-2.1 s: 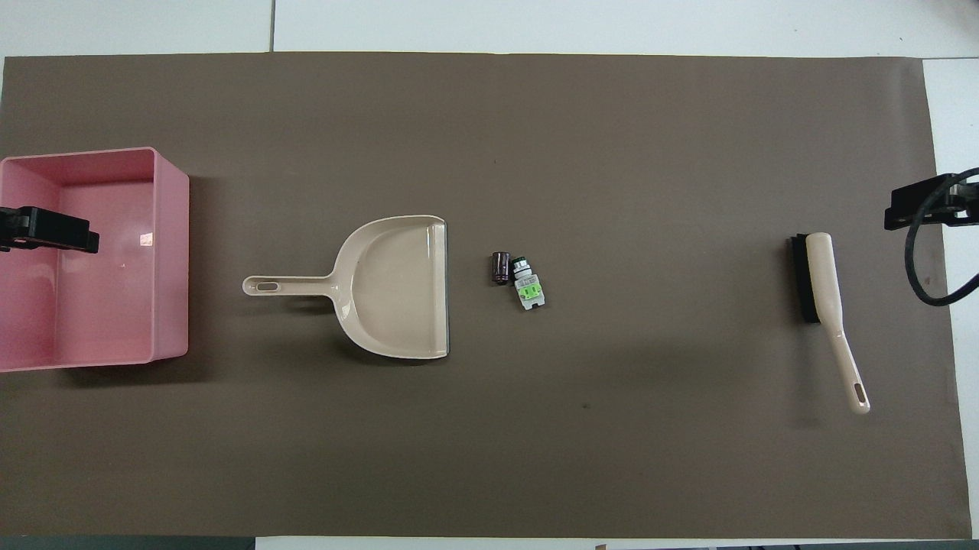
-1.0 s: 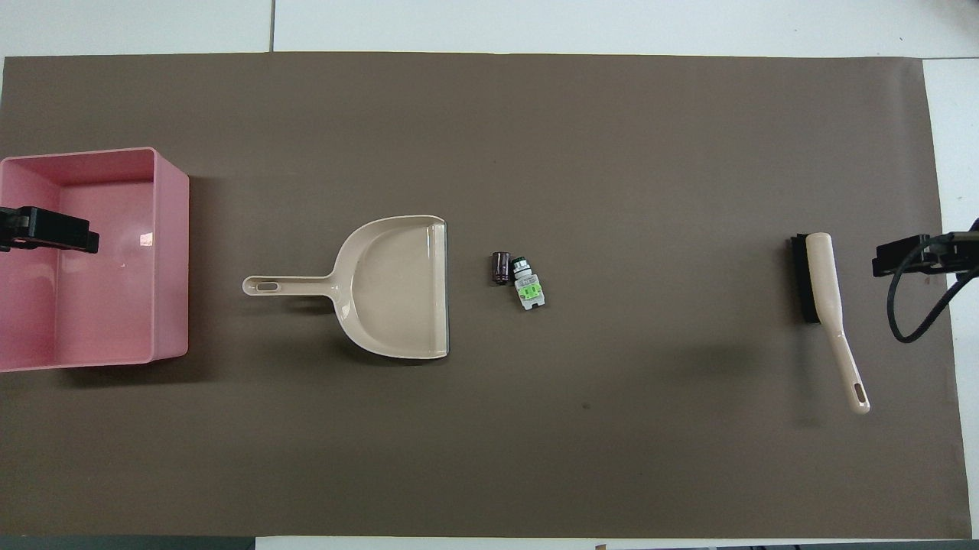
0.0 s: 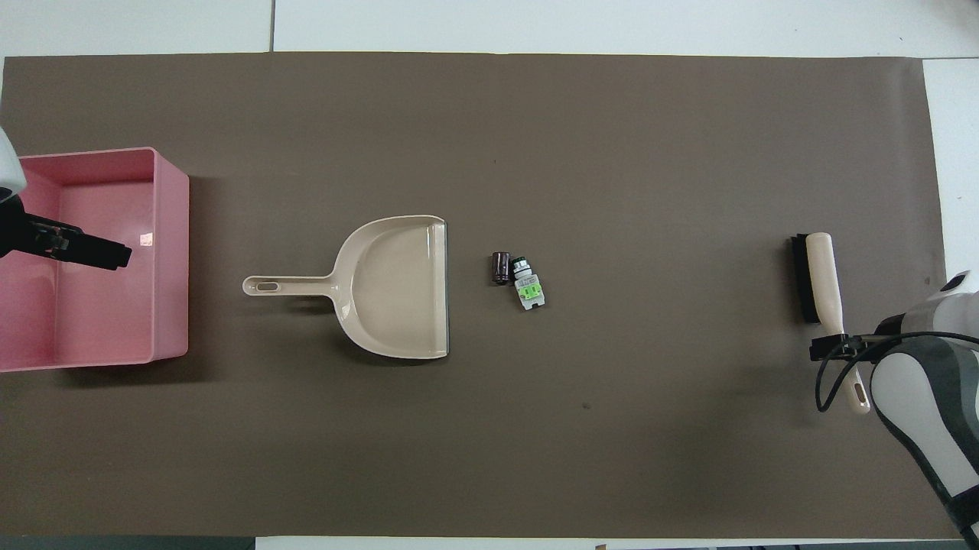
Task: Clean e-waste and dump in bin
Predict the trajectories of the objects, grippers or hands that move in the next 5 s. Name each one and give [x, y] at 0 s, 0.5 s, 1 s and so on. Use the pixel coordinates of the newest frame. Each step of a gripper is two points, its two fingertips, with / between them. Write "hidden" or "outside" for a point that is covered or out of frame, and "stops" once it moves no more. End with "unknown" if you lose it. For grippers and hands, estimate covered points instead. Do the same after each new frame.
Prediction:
beige dustpan: [373, 287] [373, 287] [373, 287] [373, 287] [373, 287] [374, 287] [375, 287] [376, 284] [387, 298] [389, 299] [381, 297]
beige hand brush with black bristles: [828, 310] [828, 310] [828, 310] [826, 312] [800, 292] [706, 280] [609, 279] [564, 290] [512, 301] [446, 298] [517, 279]
small black capacitor: [500, 267] [500, 267] [500, 267] [500, 267] [500, 267] [500, 267] [500, 267] [500, 267] [478, 266] [408, 269] [373, 268]
grey and green push-button switch: [528, 284] [528, 284] [528, 284] [528, 284] [528, 284] [528, 284] [528, 284] [528, 284] [498, 283] [425, 291] [389, 291]
robot's left gripper: [117, 254]/[42, 231] [170, 267]/[130, 213] [246, 278]/[236, 218] [276, 305]/[269, 248] [299, 312]/[290, 258] [303, 313]/[294, 262] [306, 299]/[303, 279] [307, 300]/[305, 281] [316, 309]/[315, 289] stops
robot's right gripper: [874, 354]/[817, 352] [860, 357]/[819, 356] [856, 359]/[820, 358] [844, 360]/[828, 360] [821, 343]/[803, 342] [743, 330]/[724, 333] [640, 308]/[624, 314] [617, 313]/[602, 319] [547, 339]/[532, 342] [455, 354]/[439, 356] [454, 354]/[438, 356]

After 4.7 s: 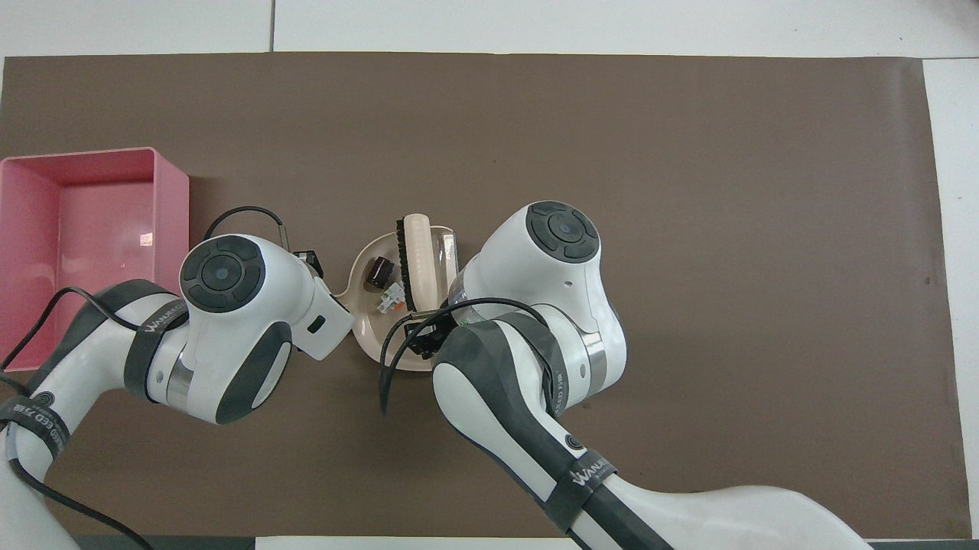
beige dustpan: [390, 299] [375, 294] [351, 282] [279, 235] [162, 214] [82, 229] [25, 246] [9, 247] [1, 245] [0, 234] [16, 219]
beige hand brush with black bristles: [421, 293] [587, 269] [743, 256] [829, 291] [832, 297] [826, 306] [821, 313] stops
small black capacitor: [379, 272] [368, 265] [347, 252] [274, 208] [152, 196] [62, 205] [5, 215] [33, 232] [103, 245] hidden hidden
grey and green push-button switch: [396, 295] [384, 289] [362, 276] [290, 231] [167, 215] [77, 228] [16, 238] [53, 245] [120, 270] [150, 287] [150, 287]
robot's left gripper: [319, 311]/[318, 292] [312, 307]/[314, 287] [286, 290]/[286, 271] [198, 256]/[197, 235] [83, 253]/[79, 232] outside outside outside outside outside outside
robot's right gripper: [444, 349]/[428, 351] [523, 336]/[505, 337] [772, 310]/[754, 311] [858, 339]/[841, 340] [860, 346]/[843, 347] [857, 351]/[840, 353] [875, 344]/[833, 348] [949, 261]/[873, 266] outside/[924, 222] outside/[897, 221] outside/[895, 222]

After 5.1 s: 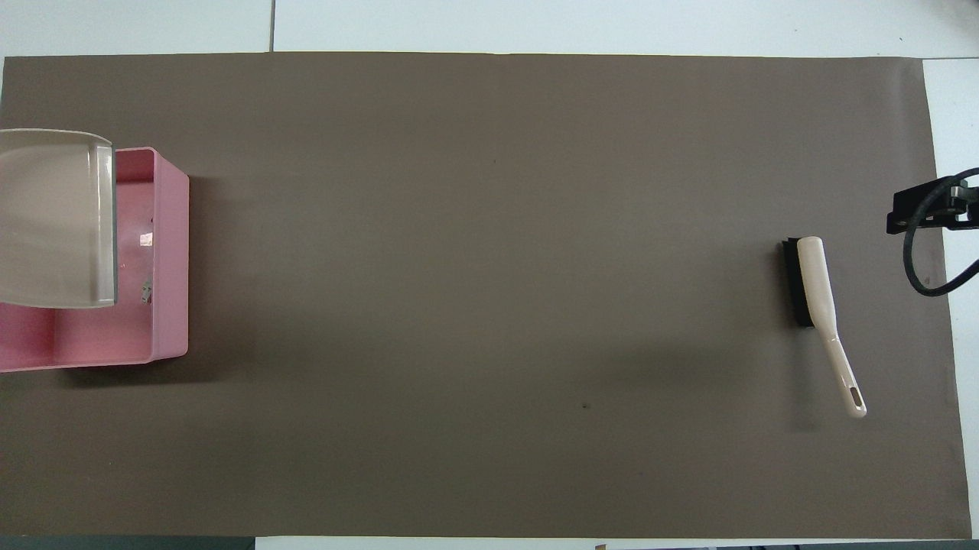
beige dustpan: [23, 217] [117, 216] [269, 257] [323, 274] [351, 283] stops
robot's left gripper: outside outside/[2, 184] [181, 254]/[184, 231] [269, 273]/[273, 253] [279, 275]/[283, 254] [268, 290]/[276, 235] [196, 261]/[194, 199] [137, 264]/[115, 204] [98, 267]/[47, 219] [74, 255]/[2, 233] [56, 249]/outside

